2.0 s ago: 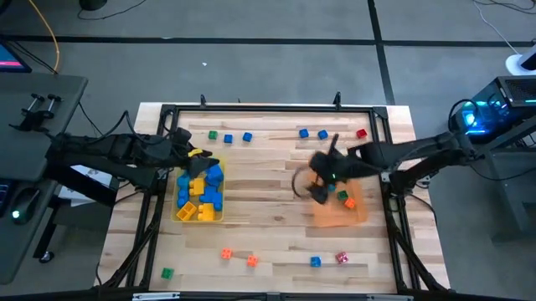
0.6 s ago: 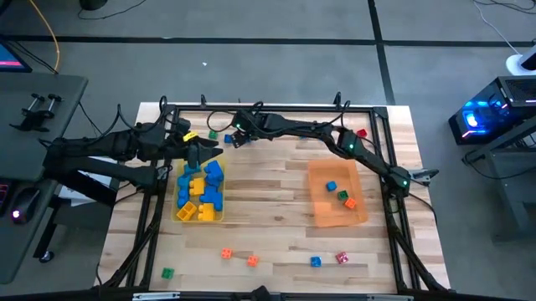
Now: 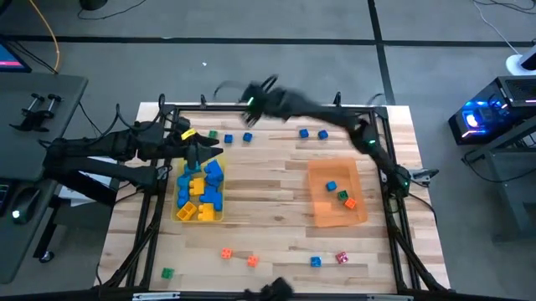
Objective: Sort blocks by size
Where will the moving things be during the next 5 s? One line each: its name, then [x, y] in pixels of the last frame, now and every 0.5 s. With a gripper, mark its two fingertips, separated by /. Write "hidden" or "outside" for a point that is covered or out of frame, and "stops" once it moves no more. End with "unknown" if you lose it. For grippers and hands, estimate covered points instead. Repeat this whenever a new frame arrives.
small green cube: [213, 135] hidden hidden hidden hidden hidden hidden [245, 135] [245, 135] hidden [245, 135]
small blue cube: [228, 139] [228, 139] [228, 139] [228, 139] [232, 140] [237, 142] hidden hidden hidden [239, 142] hidden
robot's left gripper: [220, 141]/[223, 149] [210, 120]/[217, 124] [198, 133]/[199, 133] [204, 133]/[204, 133] [219, 133]/[219, 133] [240, 133]/[240, 133] [244, 124]/[244, 124] [238, 137]/[243, 142] [235, 136]/[242, 148] [237, 137]/[243, 147] [232, 144]/[234, 148]
robot's right gripper: [254, 109]/[262, 103] [307, 83]/[307, 83] [318, 99]/[318, 99] [335, 99]/[335, 99] [338, 102]/[338, 102] [339, 100]/[339, 100] [339, 100]/[339, 100] [339, 99]/[339, 99] [335, 103]/[335, 103] [331, 106]/[331, 106] [331, 106]/[331, 106]

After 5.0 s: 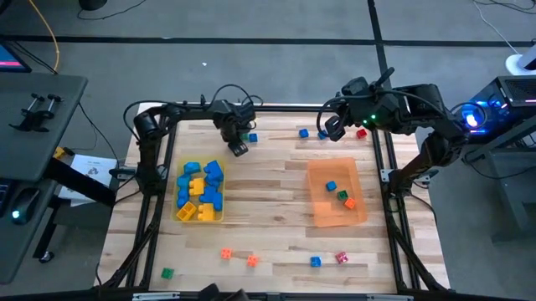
small blue cube: hidden [295, 177] [301, 176] [313, 174] [315, 173] [315, 173] [315, 173] [315, 173] [315, 173] [315, 173] hidden
small blue cube: [253, 138] [253, 138] hidden hidden [253, 138] [253, 138] hidden hidden hidden [303, 165] [316, 168]
robot's left gripper: [232, 144]/[234, 148] [276, 151]/[277, 154] [323, 174]/[324, 179] [317, 160]/[321, 173] [252, 125]/[261, 134] [249, 124]/[253, 137] [248, 132]/[251, 144] [250, 133]/[253, 145] [251, 137]/[252, 141] [286, 135]/[288, 139] [324, 171]/[325, 175]

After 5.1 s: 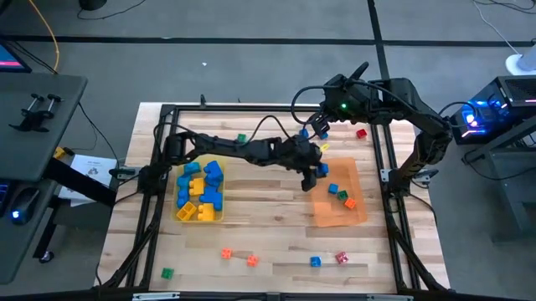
small blue cube: [322, 169] [321, 187] [321, 188] hidden [321, 188] stops
robot's left gripper: [324, 166]/[326, 175] [301, 165]/[304, 178] [264, 162]/[268, 173] [230, 163]/[229, 177] [230, 171]/[228, 187] stops
robot's right gripper: [321, 105]/[321, 105] [319, 110]/[319, 110] [313, 142]/[313, 142] [309, 250]/[312, 243] [319, 289]/[320, 271] [318, 270]/[317, 253] [315, 269]/[315, 253] [315, 264]/[315, 253] [313, 240]/[314, 232] [341, 197]/[351, 191] [324, 189]/[337, 188]

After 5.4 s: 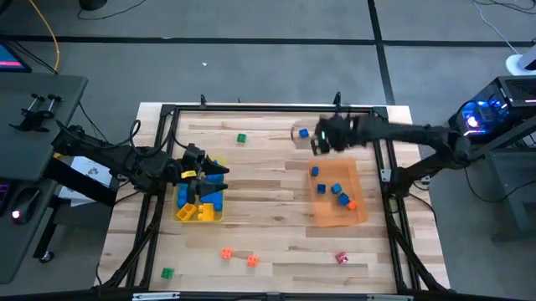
small blue cube: hidden hidden [322, 135] hidden hidden hidden [326, 211] stops
robot's left gripper: [230, 172]/[228, 186] [229, 165]/[230, 176] [229, 164]/[230, 175] [229, 164]/[230, 175] [229, 167]/[229, 180] [228, 181]/[226, 195] [228, 179]/[227, 193] stops
robot's right gripper: [323, 148]/[335, 146] [320, 138]/[328, 133] [317, 139]/[326, 134] [325, 135]/[330, 131] [330, 172]/[336, 168] [321, 203]/[333, 198] [329, 252]/[339, 245] [335, 261]/[349, 252] [334, 267]/[347, 257] [336, 268]/[349, 259] [334, 273]/[346, 265]

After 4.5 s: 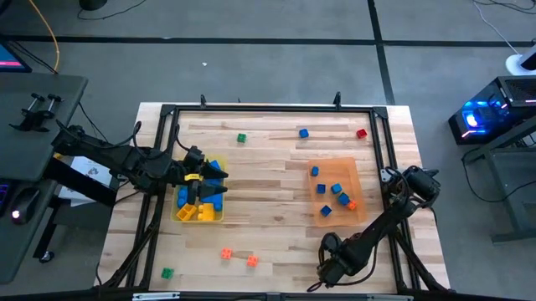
robot's left gripper: [228, 177]/[228, 189] [228, 177]/[228, 190] [227, 179]/[227, 193] [228, 182]/[226, 193] [240, 218]/[240, 233] [222, 242]/[215, 261] [226, 243]/[220, 263] [230, 243]/[224, 261] [232, 244]/[227, 263] [230, 246]/[225, 265] [228, 249]/[225, 259]
robot's right gripper: [336, 268]/[349, 259] [334, 273]/[346, 265] [333, 250]/[339, 245] [331, 183]/[344, 179] [330, 177]/[345, 171] stops

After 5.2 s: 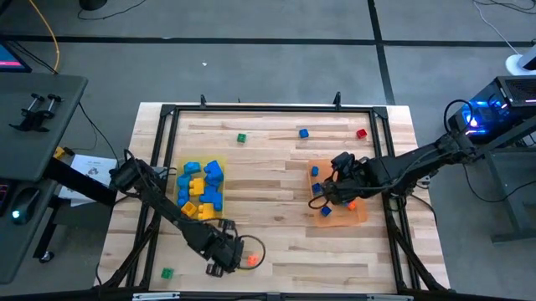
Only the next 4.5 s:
small orange cube: hidden [283, 201] [317, 181] [325, 175] [332, 169] stops
robot's left gripper: [230, 247]/[229, 253] [281, 201]/[281, 207] [317, 180]/[318, 184] [330, 163]/[335, 176] [278, 205]/[280, 224] [184, 256]/[175, 278] [173, 264]/[164, 285] [174, 263]/[165, 284] [172, 260]/[164, 281] [173, 253]/[167, 274]

